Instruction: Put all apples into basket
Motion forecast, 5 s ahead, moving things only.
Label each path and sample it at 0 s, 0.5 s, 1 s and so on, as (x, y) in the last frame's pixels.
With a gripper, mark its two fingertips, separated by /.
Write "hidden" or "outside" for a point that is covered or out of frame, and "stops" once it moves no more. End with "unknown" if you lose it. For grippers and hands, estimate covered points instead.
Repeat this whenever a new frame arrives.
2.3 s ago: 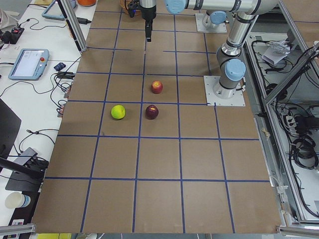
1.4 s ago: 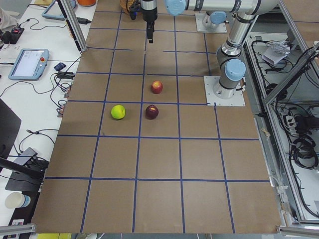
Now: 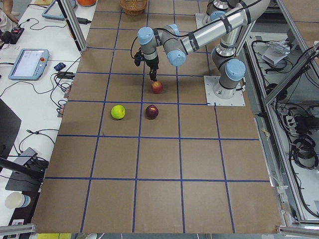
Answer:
red-yellow apple: (157, 87) (157, 87) (157, 87) (154, 77) (150, 64) (147, 53) (146, 48) (145, 51) stops
robot's left gripper: (155, 81)/(157, 70) (156, 87)/(157, 76) (154, 91)/(156, 80) (155, 91)/(156, 82) (149, 77)/(149, 68) (147, 56)/(146, 47) (146, 51)/(146, 43) (139, 52)/(138, 41) (134, 79)/(137, 67) (142, 109)/(145, 96) (147, 113)/(148, 100)
robot's right gripper: outside outside outside outside outside outside outside (158, 2)/outside (150, 15)/(153, 9) (146, 36)/(150, 29) (146, 47)/(150, 41)

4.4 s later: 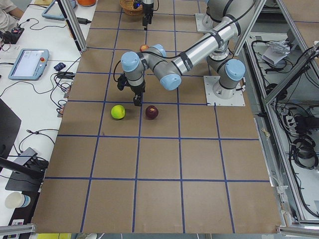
red-yellow apple: (145, 51) (145, 51) (145, 51) (145, 51) (142, 36) (139, 21) (136, 6) hidden hidden hidden (131, 2)
dark red apple: (152, 112) (152, 112) (152, 112) (152, 112) (150, 92) (148, 72) (146, 52) (144, 50) (143, 48) hidden hidden
robot's left gripper: (140, 105)/(144, 93) (145, 113)/(147, 100) (150, 116)/(151, 103) (152, 118)/(154, 107) (149, 111)/(151, 101) (147, 76)/(147, 68) (147, 57)/(146, 49) (147, 52)/(146, 44) (144, 51)/(143, 41) (134, 60)/(135, 49) (121, 80)/(125, 68)
robot's right gripper: (146, 31)/(150, 25) (147, 46)/(151, 39) (145, 50)/(149, 44) (145, 53)/(149, 47) (145, 53)/(148, 48) (140, 41)/(142, 36) (137, 9)/(139, 5) outside outside (135, 3)/outside (134, 3)/outside

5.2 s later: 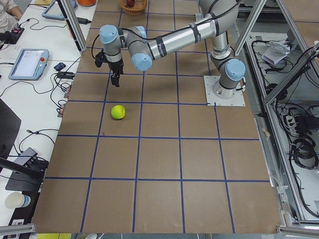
dark red apple: hidden (144, 48) (144, 48) (144, 48) (144, 48) (144, 48) (141, 42) (136, 29) hidden hidden hidden
green apple: (118, 112) (118, 112) (118, 112) (118, 113) (118, 113) (118, 114) (118, 116) (119, 118) (119, 121) (119, 123) (119, 112)
robot's left gripper: (118, 87)/(121, 76) (114, 104)/(118, 92) (116, 109)/(120, 97) (117, 114)/(121, 101) (117, 117)/(121, 105) (117, 119)/(121, 107) (117, 123)/(121, 111) (118, 126)/(122, 114) (119, 130)/(124, 117) (120, 132)/(124, 119) (118, 128)/(122, 116)
robot's right gripper: (133, 2)/outside (130, 11)/(132, 5) (133, 27)/(136, 21) (140, 40)/(143, 34) (143, 48)/(146, 42) (143, 51)/(146, 45) (143, 54)/(145, 48) (137, 43)/(141, 38) (129, 13)/(133, 8) outside outside

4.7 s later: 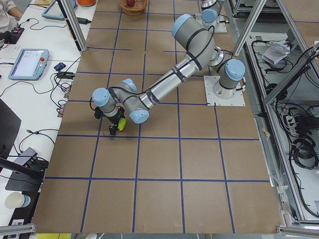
green apple: (119, 124) (119, 106) (119, 87) (119, 69) (125, 61) (131, 53) (137, 45) (137, 43) stops
robot's left gripper: (119, 132)/(124, 119) (117, 126)/(122, 115) (116, 111)/(121, 100) (120, 75)/(124, 65) (127, 53)/(128, 44) (136, 46)/(137, 38) (140, 49)/(140, 41) (135, 44)/(136, 35) (134, 33)/(136, 23) (146, 30)/(148, 21) (154, 36)/(156, 27)
robot's right gripper: outside outside outside outside outside outside outside outside (134, 5)/outside (131, 25)/(134, 18) (131, 38)/(134, 32)

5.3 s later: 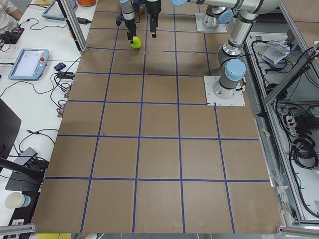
green apple: (136, 43) (135, 41) (135, 40) hidden hidden hidden hidden hidden hidden (132, 5) (132, 5)
robot's right gripper: (133, 44)/(136, 37) (135, 47)/(137, 40) (137, 48)/(139, 41) (132, 35)/(135, 28) (128, 6)/(131, 0) (130, 0)/outside (132, 6)/(134, 0) (133, 7)/(135, 1) outside outside outside

